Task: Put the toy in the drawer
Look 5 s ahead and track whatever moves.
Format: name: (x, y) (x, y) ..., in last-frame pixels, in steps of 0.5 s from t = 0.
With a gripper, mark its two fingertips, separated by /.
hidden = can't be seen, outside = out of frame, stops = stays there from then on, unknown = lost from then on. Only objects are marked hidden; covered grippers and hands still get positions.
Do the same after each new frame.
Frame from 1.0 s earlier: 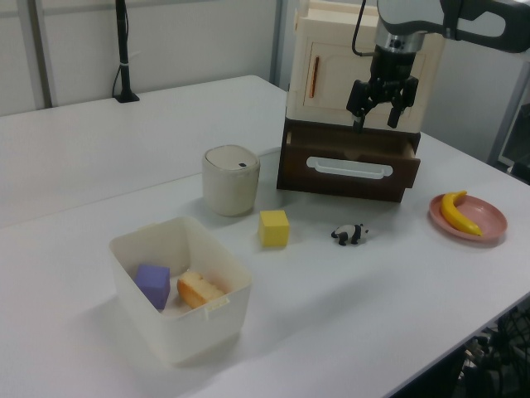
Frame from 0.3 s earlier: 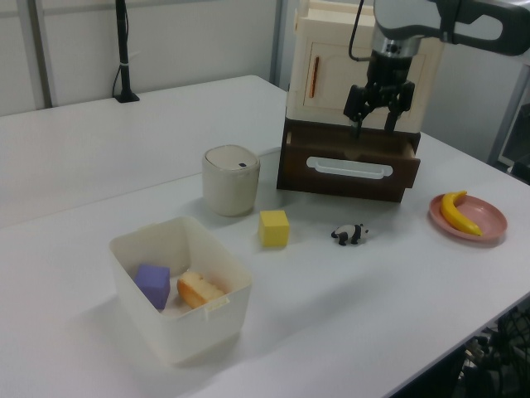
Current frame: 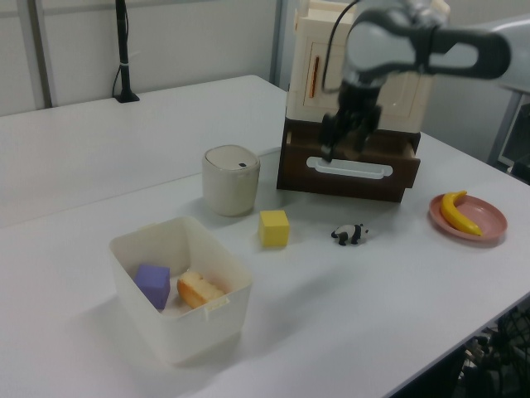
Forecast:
black and white toy panda: (349, 234) (349, 234) (349, 234) (349, 234) (349, 234) (349, 234) (349, 234) (347, 232) (328, 208) (323, 176) (340, 140)
gripper: (357, 151)/(329, 161) (345, 177)/(334, 198) (342, 190)/(341, 213) (340, 201)/(342, 225) (346, 208)/(349, 232) (351, 214)/(356, 237) (351, 226)/(355, 244) (351, 230)/(353, 240) (328, 209)/(326, 220) (326, 169)/(320, 178) (345, 138)/(335, 144)

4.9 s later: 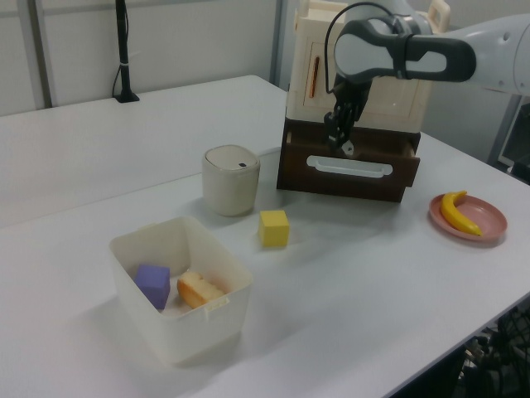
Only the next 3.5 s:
black and white toy panda: (340, 143) (342, 131) (347, 125) hidden hidden hidden hidden hidden
gripper: (343, 140)/(334, 147) (347, 128)/(337, 134) (351, 121)/(340, 126) (354, 117)/(333, 128) (367, 113)/(338, 123) (378, 117)/(344, 123) (365, 119)/(331, 123) (363, 120)/(330, 124)

